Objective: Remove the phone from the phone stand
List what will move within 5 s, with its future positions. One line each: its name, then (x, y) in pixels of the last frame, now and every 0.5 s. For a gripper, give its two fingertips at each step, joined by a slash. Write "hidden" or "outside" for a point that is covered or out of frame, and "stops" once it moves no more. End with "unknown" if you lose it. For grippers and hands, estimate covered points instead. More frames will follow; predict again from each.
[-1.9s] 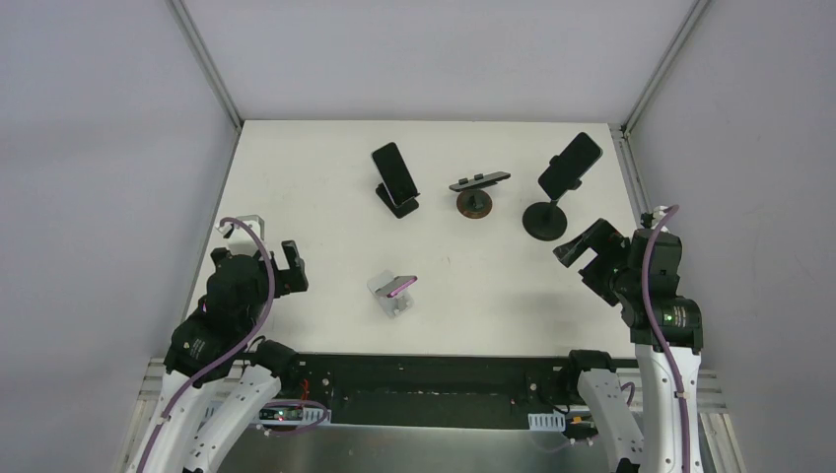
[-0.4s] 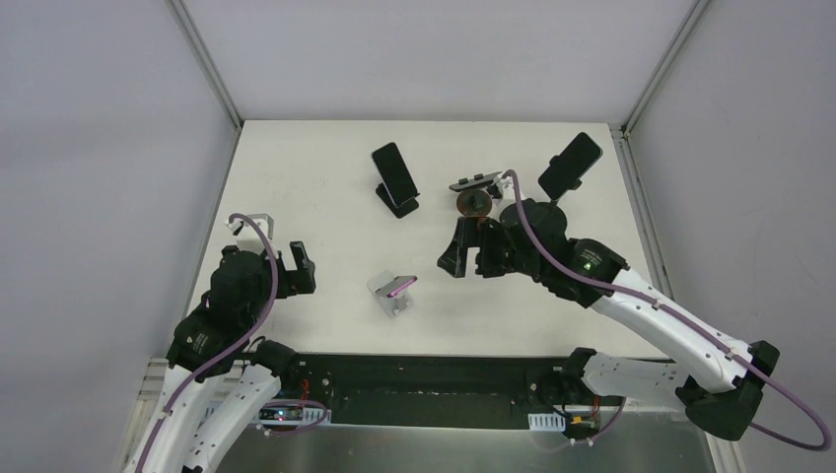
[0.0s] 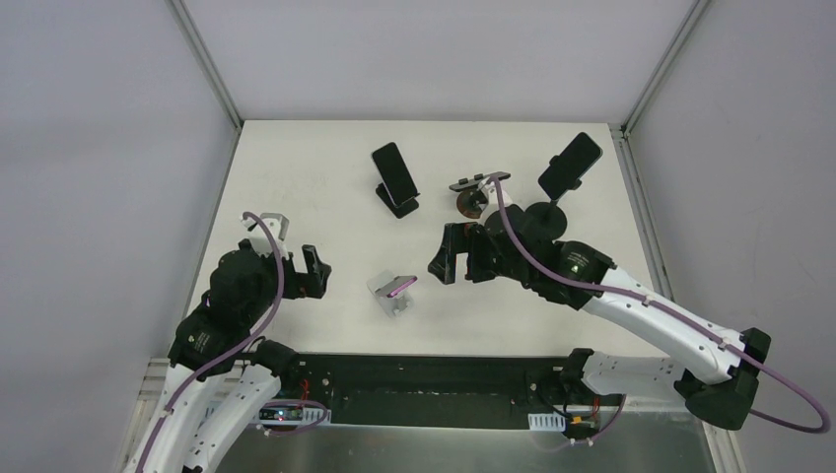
robot's left gripper: (291, 260)/(330, 265) (343, 251)/(367, 285) (363, 254)/(372, 302) (321, 253)/(353, 281) (316, 254)/(349, 277) stops
robot's right gripper: (430, 266)/(466, 260) (444, 263)/(481, 263) (458, 275)/(495, 275) (401, 272)/(440, 258) (385, 283)/(420, 263) (380, 292)/(414, 270) stops

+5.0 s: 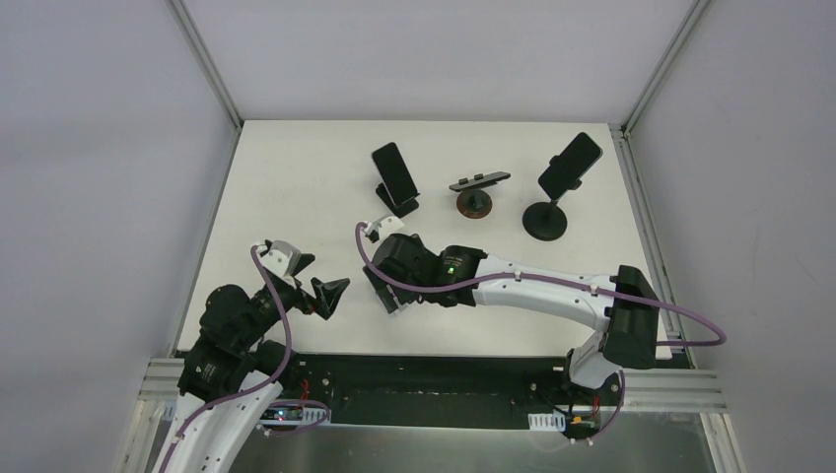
phone with purple case: (400, 286) (400, 286) (397, 277) (406, 282) (414, 296) (419, 308) (422, 308) (425, 307) (425, 306) (422, 302) (420, 299)
robot's left gripper: (315, 254)/(348, 277) (314, 255)/(348, 277) (320, 257)/(351, 285) (349, 264)/(366, 308) (369, 268)/(374, 315) (399, 268)/(398, 317) (419, 277)/(417, 323) (426, 280)/(422, 326) (427, 279)/(422, 326) (431, 281)/(426, 327) (431, 286)/(426, 329)
robot's right gripper: (385, 294)/(412, 275) (386, 292)/(412, 272) (383, 283)/(409, 262) (404, 287)/(427, 261) (424, 313)/(436, 278) (425, 322)/(434, 286) (425, 325)/(432, 287) (425, 323)/(432, 285) (423, 319)/(431, 281) (420, 316)/(429, 278) (420, 312)/(429, 274)

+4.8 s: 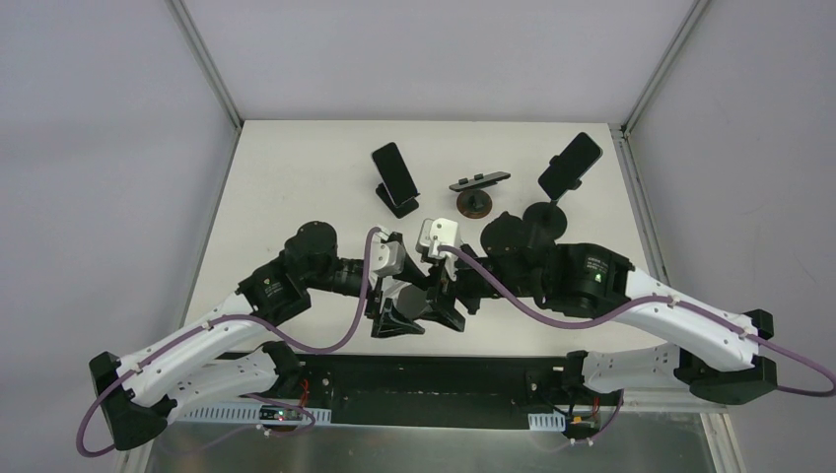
phone with purple case: (419, 299) (420, 300) (422, 295) (435, 264) (455, 242) (465, 268) (468, 284) stops
robot's left gripper: (431, 284)/(426, 329) (431, 292)/(426, 325) (430, 287)/(428, 320) (429, 261)/(442, 285) (446, 244)/(473, 254) (462, 266)/(490, 269) (457, 284)/(485, 284) (454, 287)/(482, 287) (451, 288)/(486, 288) (447, 288)/(482, 289) (429, 297)/(465, 299)
robot's right gripper: (420, 312)/(429, 274) (420, 314)/(428, 276) (420, 317)/(432, 268) (449, 265)/(481, 227) (511, 220)/(551, 224) (527, 237)/(564, 248) (533, 242)/(569, 255) (533, 244)/(570, 256) (539, 246)/(575, 258) stops

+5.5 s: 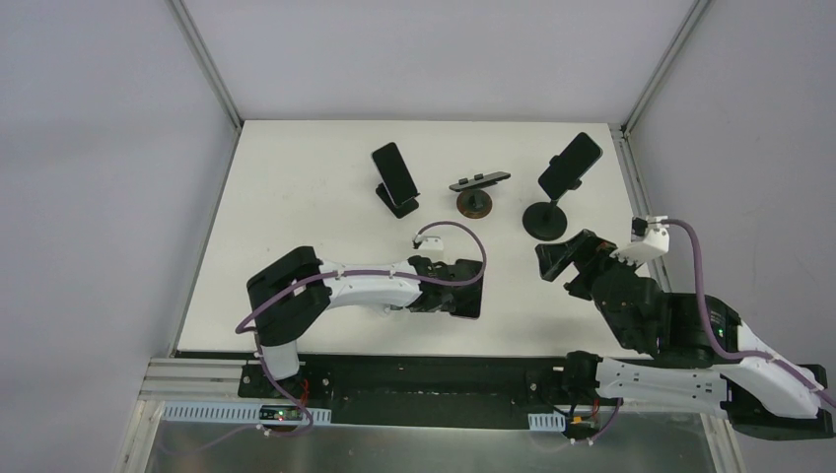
silver phone stand: (384, 291) (342, 286) (303, 283) (295, 281) stops
robot's left gripper: (401, 298)/(435, 299) (357, 290)/(391, 286) (316, 280)/(351, 272) (346, 249)/(384, 246) (351, 242)/(390, 238) (342, 248)/(380, 250) (327, 259)/(365, 262) stops
robot's right gripper: (539, 245)/(576, 258) (534, 246)/(572, 258) (529, 247)/(568, 259) (484, 254)/(527, 260) (480, 251)/(521, 256) (441, 213)/(481, 208) (400, 180)/(432, 168) (382, 180)/(408, 163) (378, 178)/(403, 161) stops

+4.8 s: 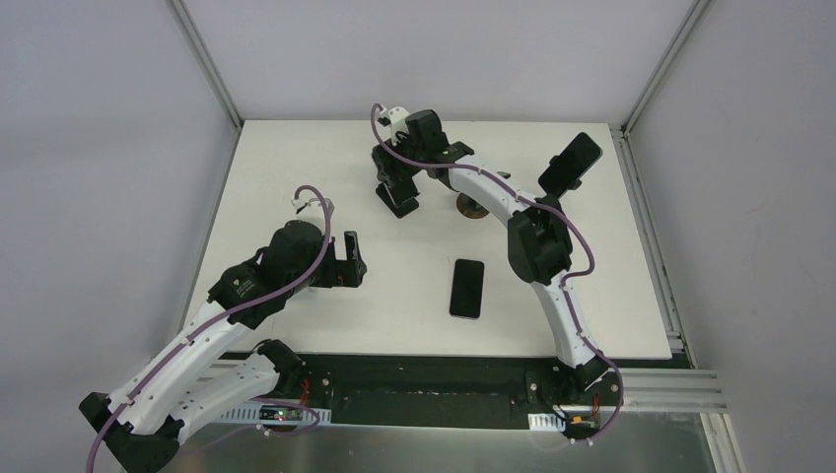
black phone: (395, 172) (397, 171) (402, 160) (415, 166) (427, 207) (436, 251) (425, 269) (424, 278) (426, 286) stops
robot's left gripper: (327, 263)/(365, 266) (326, 262)/(364, 265) (325, 265)/(363, 266) (322, 264)/(360, 264) (322, 268)/(360, 266) (319, 282)/(357, 279) (310, 282)/(348, 281) stops
robot's right gripper: (379, 176)/(399, 162) (381, 173)/(401, 159) (384, 154)/(406, 141) (399, 159)/(426, 153) (416, 199)/(445, 201) (423, 242)/(451, 246) (412, 258)/(440, 263) (411, 270)/(438, 274) (414, 280)/(441, 284) stops

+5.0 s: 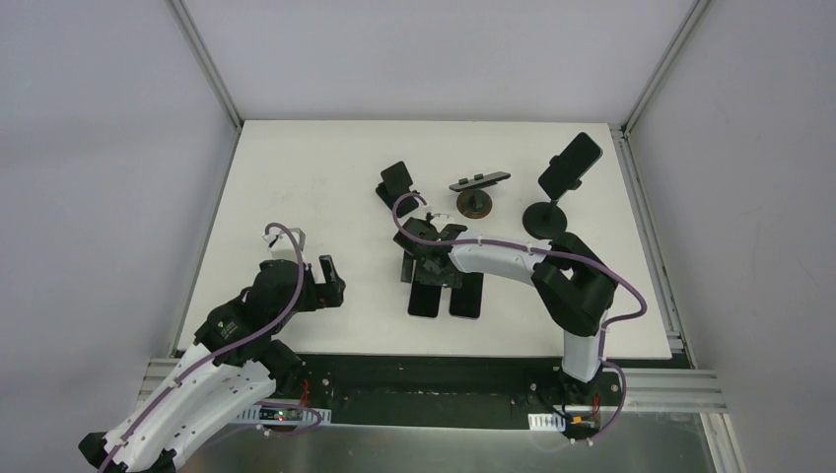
robot's left gripper: (305, 283)/(343, 281) (305, 284)/(344, 282) (306, 284)/(344, 282) (308, 273)/(347, 271) (328, 250)/(368, 255) (376, 223)/(410, 234) (399, 214)/(430, 225) (428, 195)/(458, 209) (464, 148)/(489, 160) (456, 153)/(479, 159) (458, 164)/(478, 167)
robot's right gripper: (412, 280)/(446, 283) (418, 279)/(450, 282) (423, 275)/(458, 276) (454, 228)/(489, 237) (488, 214)/(522, 228) (501, 232)/(535, 246) (508, 239)/(542, 254) (514, 248)/(547, 263) (521, 264)/(554, 278) (526, 271)/(559, 285) (525, 276)/(557, 290)

